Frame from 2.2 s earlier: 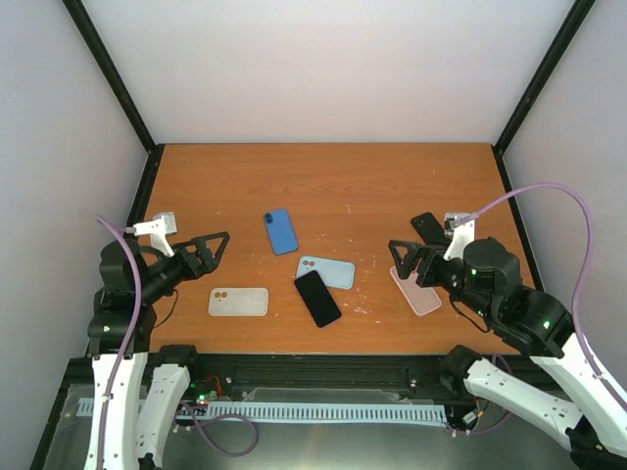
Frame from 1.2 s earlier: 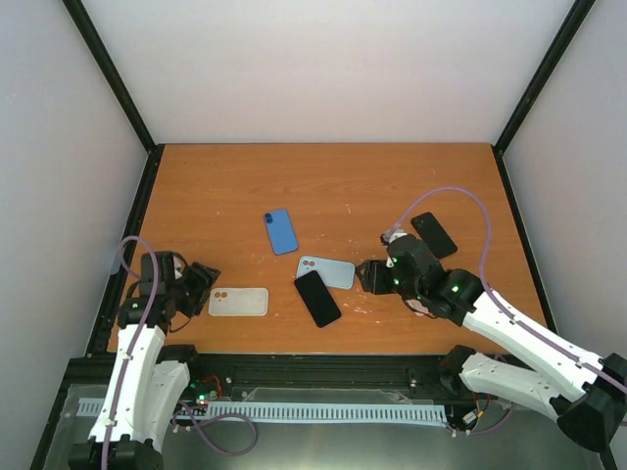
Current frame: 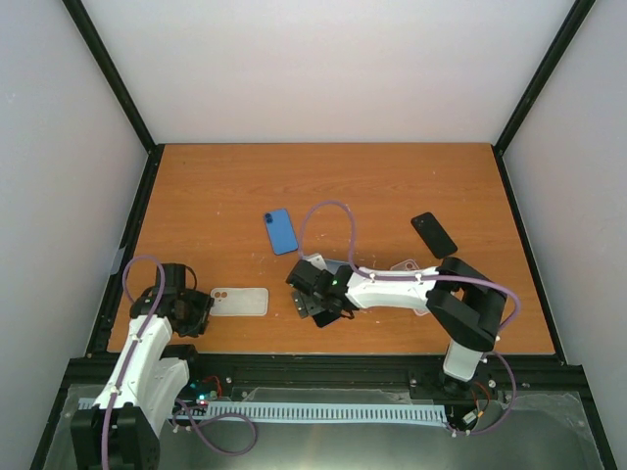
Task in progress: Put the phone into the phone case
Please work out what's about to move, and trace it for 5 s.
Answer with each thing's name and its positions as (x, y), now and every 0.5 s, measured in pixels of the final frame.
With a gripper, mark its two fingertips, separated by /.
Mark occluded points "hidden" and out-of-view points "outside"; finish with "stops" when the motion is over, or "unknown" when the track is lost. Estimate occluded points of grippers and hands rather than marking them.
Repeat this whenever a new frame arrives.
white phone case: (238, 302) (238, 302) (238, 302) (239, 302) (241, 301) (263, 304) (289, 310) (295, 311) stops
black-screened phone with pink edge: (317, 299) (317, 299) (320, 297) (325, 293) (330, 285) (333, 282) (329, 289) (314, 295) (297, 298) (290, 302) (292, 306)
robot's left gripper: (206, 321)/(211, 305) (205, 316)/(209, 303) (207, 315)/(210, 304) (212, 320)/(215, 310) (215, 315)/(215, 315) (234, 303)/(234, 303) (270, 301)/(273, 299) (243, 282)/(269, 260) (234, 279)/(252, 255) (240, 281)/(255, 260) (243, 285)/(254, 269)
robot's right gripper: (301, 301)/(333, 287) (304, 304)/(329, 292) (313, 303)/(337, 291) (312, 293)/(338, 282) (318, 288)/(344, 278) (321, 287)/(347, 277) (318, 299)/(342, 289) (301, 302)/(324, 292) (280, 302)/(303, 292) (274, 307)/(296, 296) (279, 310)/(301, 298)

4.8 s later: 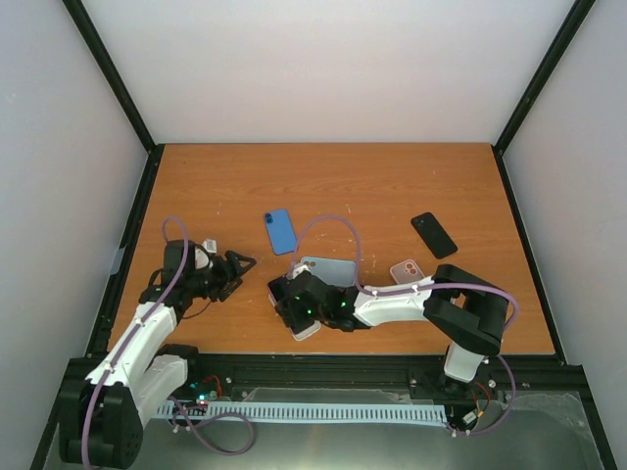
white phone case: (295, 311) (295, 311) (299, 312) (299, 312) (298, 313) (295, 315) (291, 316) (285, 318) (283, 319) (287, 321) (293, 314)
black-screened phone with pink edge: (291, 305) (292, 308) (298, 312) (298, 311) (297, 311) (294, 313) (290, 315) (283, 317) (280, 318) (284, 320) (289, 313)
robot's left gripper: (241, 279)/(254, 261) (246, 291)/(256, 277) (256, 301)/(265, 288) (260, 302)/(268, 289) (271, 310)/(277, 302) (272, 309)/(278, 301) (272, 310)/(277, 303) (268, 313)/(278, 301) (269, 315)/(277, 305) (270, 318)/(277, 307) (271, 309)/(284, 290)
robot's right gripper: (277, 308)/(299, 297) (280, 311)/(302, 299) (285, 314)/(311, 301) (294, 310)/(314, 301) (295, 312)/(313, 307) (288, 310)/(305, 309) (287, 312)/(303, 312) (282, 314)/(297, 315) (280, 315)/(291, 316) (284, 317)/(289, 318) (293, 307)/(296, 308)

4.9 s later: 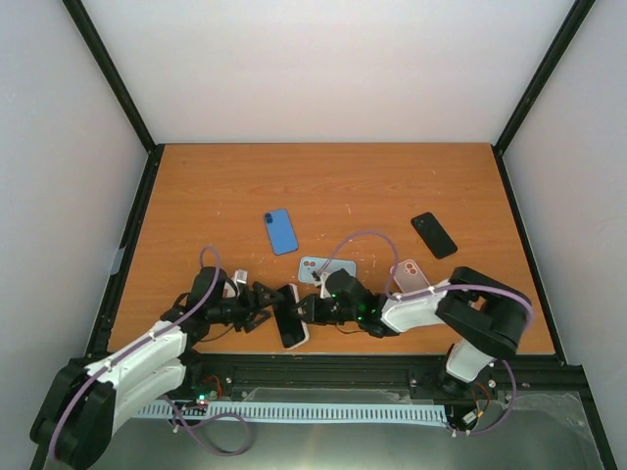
white phone case: (292, 316) (297, 295) (302, 275) (297, 272) (296, 274) (297, 281) (298, 290) (300, 295) (300, 300) stops
black-screened phone with pink edge: (288, 316) (295, 295) (300, 274) (296, 271) (295, 273) (296, 280) (297, 290) (300, 295) (300, 300) stops
robot's left gripper: (271, 314)/(282, 296) (277, 275)/(286, 264) (283, 279)/(281, 276) (284, 278)/(282, 277) (285, 281)/(284, 281) (283, 278)/(282, 278) (282, 271)/(281, 271) (285, 272)/(285, 272) (286, 279)/(286, 280) (286, 277)/(285, 280) (287, 274)/(287, 274)
robot's right gripper: (290, 311)/(293, 311) (307, 281)/(309, 281) (307, 269)/(308, 270) (302, 266)/(302, 267) (303, 270)/(304, 272) (307, 276)/(307, 276) (307, 289)/(307, 289) (310, 289)/(311, 288) (306, 274)/(311, 272) stops

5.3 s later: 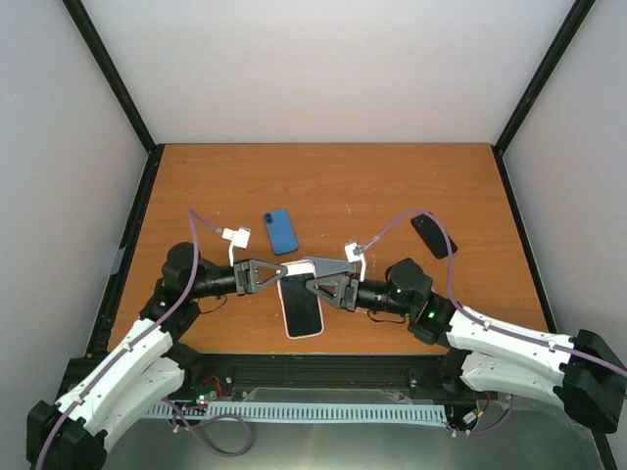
white phone case: (301, 299) (306, 292) (320, 284) (361, 241) (366, 236) (369, 238) stops
black-screened phone with pink edge: (301, 299) (306, 292) (319, 284) (360, 241) (365, 236) (369, 238) stops
robot's left gripper: (286, 270)/(287, 270) (286, 266)/(287, 266) (275, 260)/(287, 257) (261, 258)/(280, 254) (257, 260)/(277, 257) (256, 264)/(276, 261) (252, 270)/(276, 262) (243, 258)/(273, 244) (247, 245)/(274, 229) (257, 232)/(283, 218) (263, 230)/(290, 216)
robot's right gripper: (307, 283)/(311, 281) (314, 294)/(315, 294) (327, 284)/(329, 284) (368, 240)/(370, 240) (370, 234)/(372, 235) (370, 237)/(378, 238) (373, 232)/(393, 236) (370, 237)/(383, 239) (365, 234)/(368, 234) (362, 237)/(369, 237) (333, 251)/(346, 250)

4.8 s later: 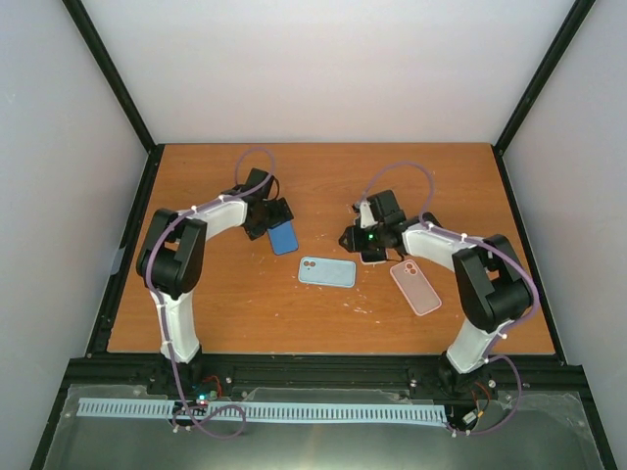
blue phone: (280, 231) (280, 231) (279, 232) (278, 236) (280, 251) (286, 261) (292, 268) (299, 269) (310, 261) (321, 264) (323, 274)
robot's left gripper: (262, 230)/(288, 216) (264, 231)/(291, 219) (264, 232)/(292, 224) (263, 235)/(287, 229) (272, 251)/(295, 242) (279, 263)/(300, 250) (282, 266)/(301, 252) (286, 262)/(303, 248) (282, 254)/(302, 238) (280, 265)/(299, 249) (285, 266)/(301, 251)
robot's right gripper: (340, 243)/(352, 242) (326, 262)/(339, 260) (329, 276)/(344, 273) (333, 271)/(351, 268) (319, 271)/(336, 270) (301, 262)/(315, 262) (299, 273)/(310, 272) (303, 274)/(305, 274) (316, 264)/(318, 263) (335, 274)/(336, 272) (331, 282)/(332, 280)

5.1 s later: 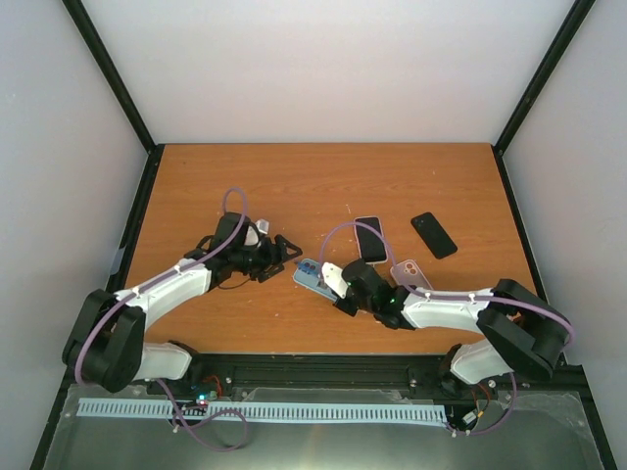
blue phone: (322, 277) (322, 278) (320, 281) (319, 284) (319, 282) (318, 282) (316, 284) (300, 288) (299, 286) (303, 285) (307, 284)
light blue phone case: (321, 280) (321, 280) (321, 280) (321, 279) (322, 279) (321, 280) (319, 283) (305, 288) stops
robot's left gripper: (284, 267)/(301, 252) (289, 269)/(303, 256) (294, 269)/(303, 260) (292, 270)/(300, 263) (285, 269)/(298, 259) (285, 281)/(299, 270) (285, 280)/(297, 271) (284, 284)/(294, 276) (284, 285)/(289, 282) (290, 283)/(290, 282) (293, 284)/(299, 280)
robot's right gripper: (331, 284)/(332, 282) (327, 280)/(329, 276) (323, 289)/(327, 282) (318, 290)/(325, 277) (320, 281)/(339, 263) (316, 278)/(339, 264) (315, 287)/(336, 279) (306, 301)/(319, 300) (311, 286)/(320, 287) stops

